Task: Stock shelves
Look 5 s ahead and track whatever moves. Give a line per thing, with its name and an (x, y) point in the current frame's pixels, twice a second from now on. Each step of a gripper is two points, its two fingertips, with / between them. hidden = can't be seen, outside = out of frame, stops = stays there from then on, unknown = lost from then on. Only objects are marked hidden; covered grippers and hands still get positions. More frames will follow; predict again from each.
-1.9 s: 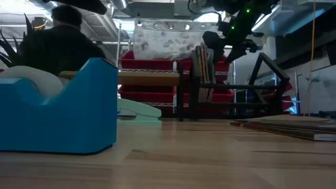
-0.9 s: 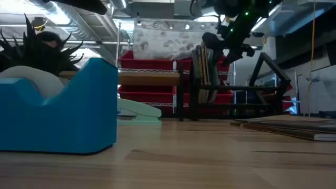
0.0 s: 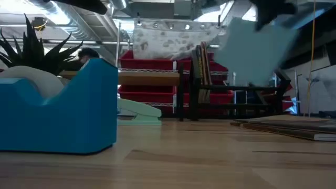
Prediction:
light blue notebook: (256, 52) (276, 61) (296, 70) (297, 75) (291, 88) (303, 98) (294, 97) (277, 99) (265, 119) (265, 119) (269, 119)
dark brown notebook: (291, 131) (291, 131) (291, 131) (291, 131) (291, 131) (291, 131) (279, 132) (269, 133) stops
dark gray notebook: (294, 123) (294, 123) (294, 123) (294, 123) (294, 124) (293, 125) (282, 126) (268, 127) (265, 127) (266, 127) (271, 127)
left gripper: (103, 15)/(107, 11) (95, 15)/(99, 10) (87, 14)/(91, 9) (83, 14)/(86, 8) (86, 15)/(90, 9) (88, 15)/(92, 9) (88, 15)/(92, 10) (87, 18)/(92, 12) (107, 35)/(115, 20) (153, 94)/(161, 87) (194, 131)/(201, 128)
right gripper: (256, 30)/(259, 30) (278, 37)/(282, 36) (301, 43)/(305, 42) (300, 48)/(304, 46) (299, 74)/(304, 72) (323, 86)/(327, 84) (283, 92)/(288, 89) (245, 98)/(250, 95) (240, 85)/(253, 92) (263, 105)/(273, 107) (277, 118)/(285, 118)

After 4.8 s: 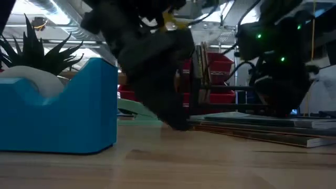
light blue notebook: (265, 119) (272, 119) stops
dark brown notebook: (268, 134) (274, 134) stops
dark gray notebook: (267, 127) (276, 127) stops
left gripper: (181, 130)/(189, 127) (206, 131)/(212, 128) (204, 130)/(209, 126) (199, 131)/(205, 128) (216, 132)/(221, 127) (220, 131)/(225, 127) (188, 105)/(194, 101) (156, 60)/(165, 55) (144, 51)/(157, 44) stops
right gripper: (277, 117)/(286, 117) (276, 118)/(288, 119) (277, 117)/(300, 119) outside outside outside outside (223, 57)/(234, 57) (210, 63)/(222, 64) (209, 67)/(220, 69) (207, 71)/(219, 74)

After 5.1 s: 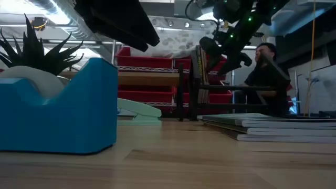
light blue notebook: (272, 120) (272, 120) (272, 120) (272, 120) (272, 120) (272, 120) (269, 120) (267, 120) (263, 120) (253, 118) (251, 119)
tan notebook: (205, 73) (206, 73) (206, 73) (212, 73) (218, 72) (227, 72) (248, 74) (269, 76) (281, 78) (257, 81) (258, 111)
left gripper: (144, 51)/(157, 44) (144, 51)/(157, 44) (144, 51)/(157, 44) (145, 51)/(157, 44) (145, 51)/(157, 44) (147, 55)/(159, 49) (158, 78)/(168, 71) (170, 101)/(177, 94) (180, 120)/(187, 112) (190, 127)/(196, 113) (191, 128)/(197, 113)
right gripper: (206, 72)/(218, 75) (206, 74)/(218, 75) (205, 74)/(217, 75) (211, 71)/(221, 71) (218, 67)/(224, 66) (228, 64)/(232, 62) (255, 61)/(259, 59) (283, 58)/(287, 56) (295, 57)/(300, 54) (247, 59)/(253, 56) (243, 47)/(257, 59)

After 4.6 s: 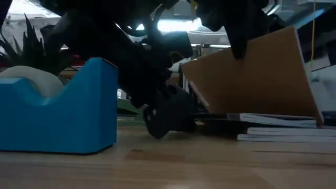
light blue notebook: (251, 118) (251, 119) (247, 120) (251, 120) (266, 121) (273, 121) (272, 121) (272, 122) (273, 122) (275, 123) (279, 124)
tan notebook: (252, 81) (259, 114) (261, 114) (266, 115) (273, 115) (276, 115) (274, 115) (273, 115) (274, 115) (276, 116) (278, 116)
blue tape dispenser: (57, 109) (56, 109) (48, 110) (45, 110) stops
left gripper: (192, 128)/(198, 113) (190, 128)/(196, 115) (185, 129)/(191, 124) (192, 130)/(198, 127) (206, 130)/(212, 127) (208, 129)/(213, 126) (207, 128)/(212, 125) (201, 122)/(208, 119) (219, 113)/(227, 110) (231, 112)/(239, 110) (227, 116)/(234, 114)
right gripper: (238, 59)/(243, 57) (251, 50)/(264, 63) (308, 83)/(315, 88) (330, 103)/(335, 102) (323, 102)/(335, 105) (325, 106)/(335, 109) (323, 116)/(329, 115) outside outside outside (318, 109)/(326, 113)

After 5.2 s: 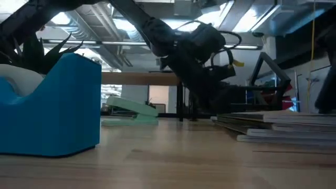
light blue notebook: (281, 124) (281, 124) (279, 124) (273, 124) (271, 124) (269, 124) (270, 124) (272, 124) (275, 124) (276, 124) (277, 124)
tan notebook: (279, 117) (279, 117) (278, 117) (271, 116) (268, 116) (266, 115) (267, 116) (271, 117) (274, 117) (276, 116) (277, 116)
dark gray notebook: (280, 130) (280, 130) (279, 130) (275, 131) (273, 130) (270, 130) (271, 130) (273, 130) (275, 131) (277, 131) (278, 131)
left gripper: (225, 118)/(232, 115) (204, 92)/(210, 90) (193, 126)/(199, 123) (209, 126)/(215, 124) (207, 124)/(214, 122) (204, 121)/(212, 120) (203, 129)/(210, 126) (207, 131)/(213, 127) (212, 131)/(217, 126) (210, 129)/(216, 125) (209, 127)/(215, 125)
right gripper: (318, 109)/(326, 113) outside outside (324, 119)/(334, 119) (324, 119)/(334, 119) (323, 119)/(333, 119) outside outside outside outside (324, 118)/(334, 118)

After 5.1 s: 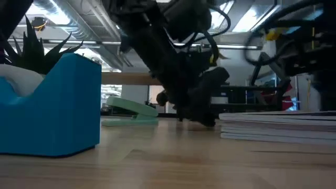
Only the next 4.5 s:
orange-brown notebook: hidden (203, 74) (203, 74) (203, 74) (203, 74) (207, 75) (221, 60) (274, 59) (308, 70) (298, 70)
left gripper: (209, 127)/(215, 124) (198, 121)/(204, 118) (160, 60)/(167, 56) (103, 16)/(109, 10) (99, 11)/(104, 6) (100, 12)/(105, 6) (103, 11)/(108, 6) (115, 9)/(121, 4) (133, 27)/(139, 23) (162, 72)/(169, 67)
right gripper: (324, 118)/(334, 118) (314, 91)/(322, 91) (257, 47)/(268, 50) (202, 50)/(214, 51) (201, 62)/(212, 64) (205, 65)/(211, 66) (221, 45)/(224, 45) outside outside (308, 27)/(314, 25)

